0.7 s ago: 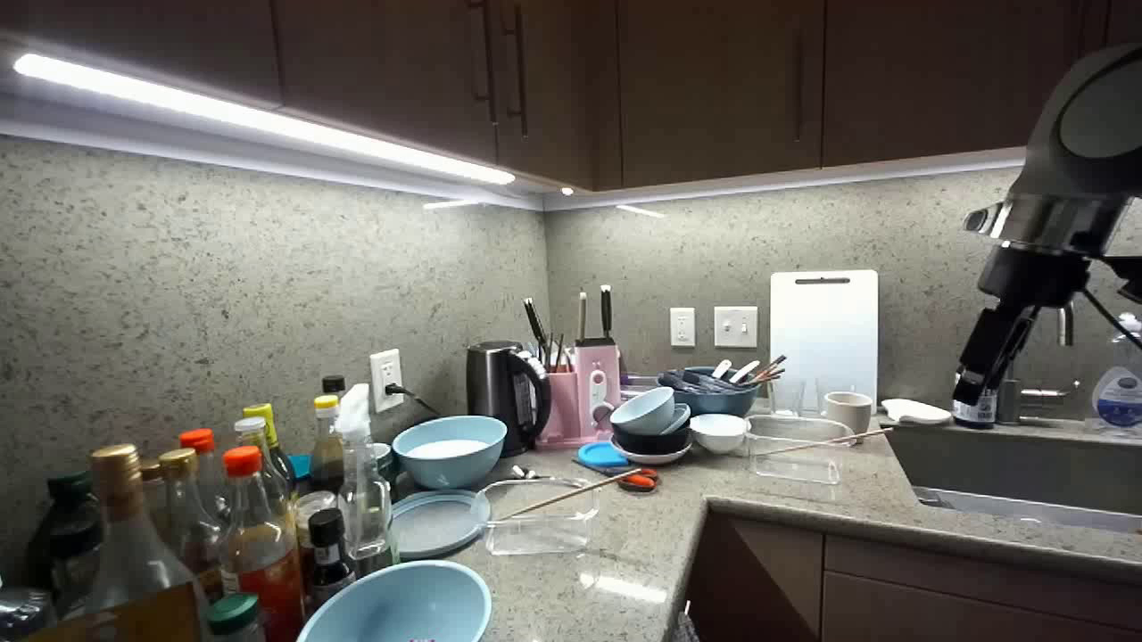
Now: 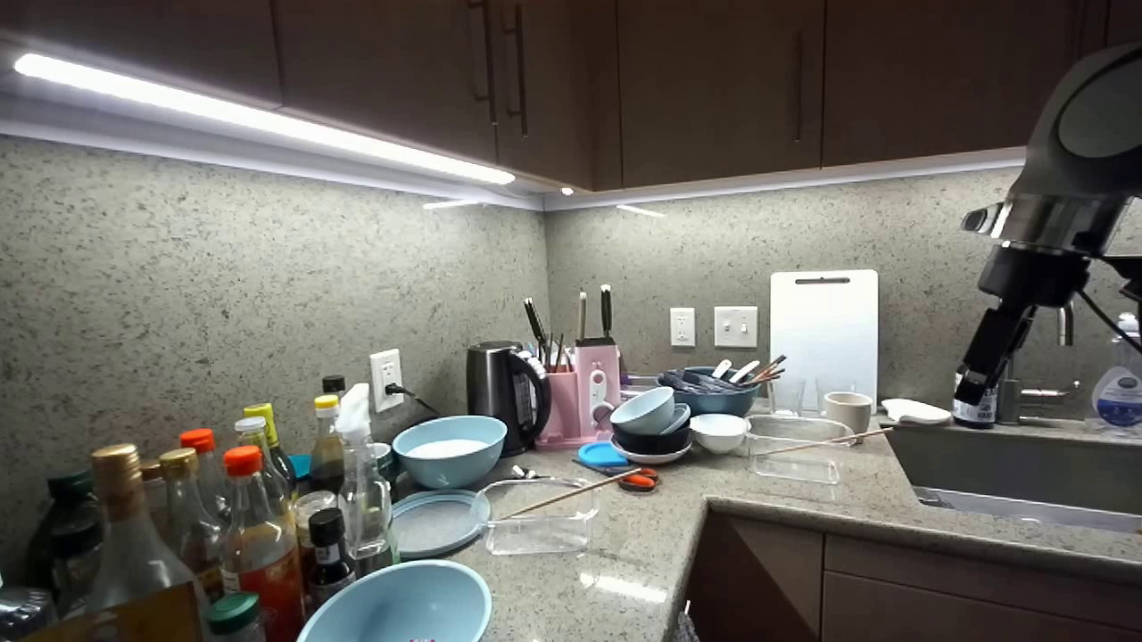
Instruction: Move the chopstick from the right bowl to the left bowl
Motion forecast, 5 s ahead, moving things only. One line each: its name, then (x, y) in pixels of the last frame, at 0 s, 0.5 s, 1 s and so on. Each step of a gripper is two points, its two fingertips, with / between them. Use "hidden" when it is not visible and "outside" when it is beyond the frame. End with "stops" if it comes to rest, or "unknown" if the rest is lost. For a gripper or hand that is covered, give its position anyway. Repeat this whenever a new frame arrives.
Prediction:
gripper: (984, 388)/(967, 403) (978, 375)/(961, 390) (975, 376)/(958, 391) (938, 390)/(937, 409) (922, 393)/(920, 412) (902, 408)/(900, 426) (867, 414)/(865, 432) (863, 422)/(863, 440) (873, 435)/(875, 449) (875, 441)/(876, 447) (873, 434)/(874, 435)

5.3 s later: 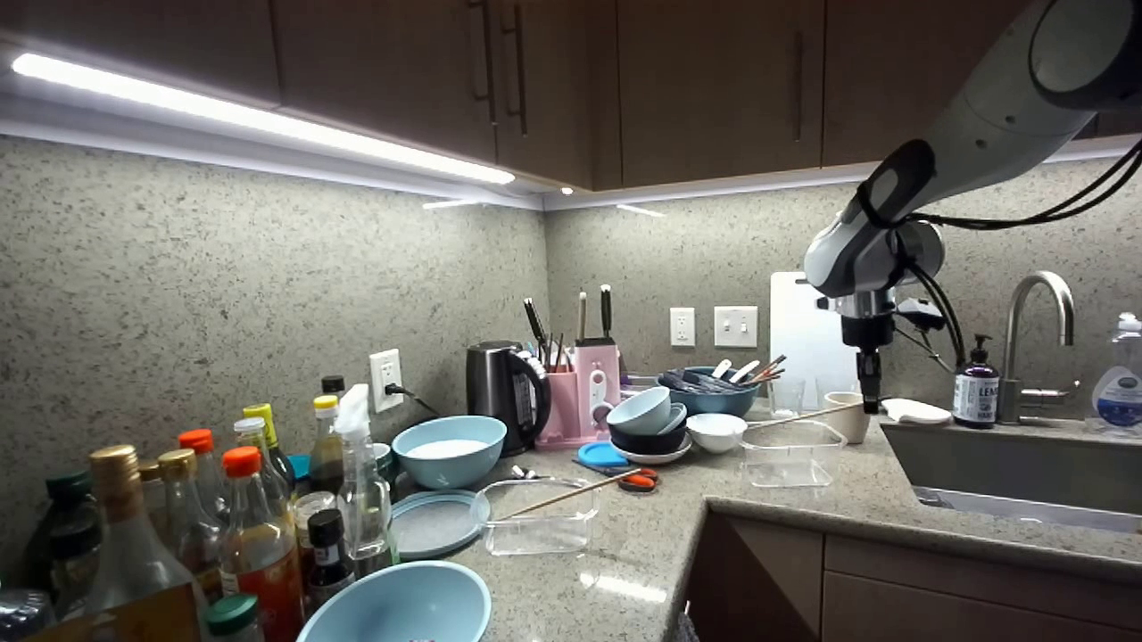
wooden chopstick: (816, 414) (829, 387) (785, 389) (692, 429) (633, 460) (593, 482) (591, 494) (596, 495) (590, 498) stops
gripper: (871, 412)/(871, 414) (883, 386)/(883, 387) (830, 392)/(829, 393) (738, 430)/(737, 432) (689, 456)/(688, 459) (653, 472)/(652, 475) (632, 490)/(631, 493) (646, 489)/(645, 492) (637, 493)/(637, 496) (625, 504)/(624, 510) (625, 495)/(621, 515)

